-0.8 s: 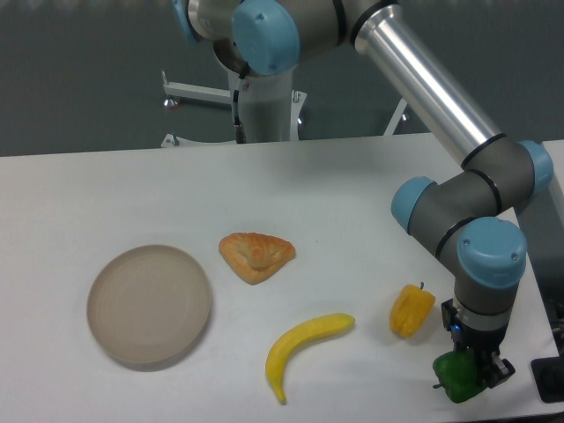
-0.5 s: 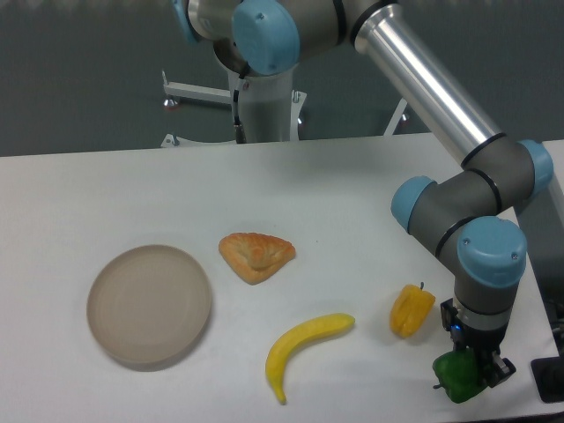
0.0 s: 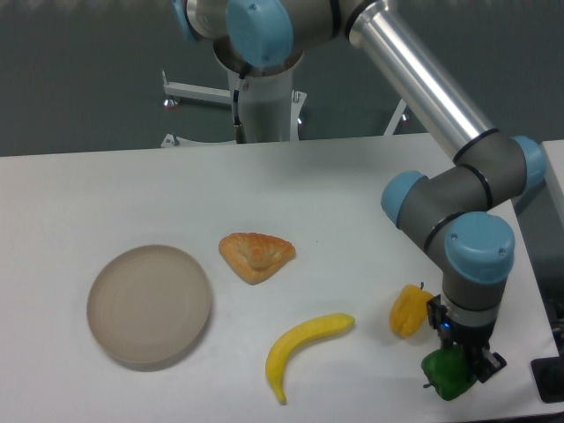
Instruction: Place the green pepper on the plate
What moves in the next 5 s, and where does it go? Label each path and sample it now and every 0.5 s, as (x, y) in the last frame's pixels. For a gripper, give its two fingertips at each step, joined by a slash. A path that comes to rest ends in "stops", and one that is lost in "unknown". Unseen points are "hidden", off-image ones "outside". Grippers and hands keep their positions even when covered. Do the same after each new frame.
green bell pepper: (449, 372) (382, 324) (269, 302) (181, 296) (151, 295) (148, 297) (147, 299) (149, 299) stops
gripper: (470, 377)/(453, 358) (402, 320)/(384, 306) (286, 296)/(269, 285) (191, 289)/(174, 279) (164, 287)/(147, 279) (162, 294)/(147, 284) (160, 293)/(145, 283) (162, 294)/(146, 283) (173, 297)/(134, 272) (232, 294)/(190, 270) (336, 279)/(291, 255)

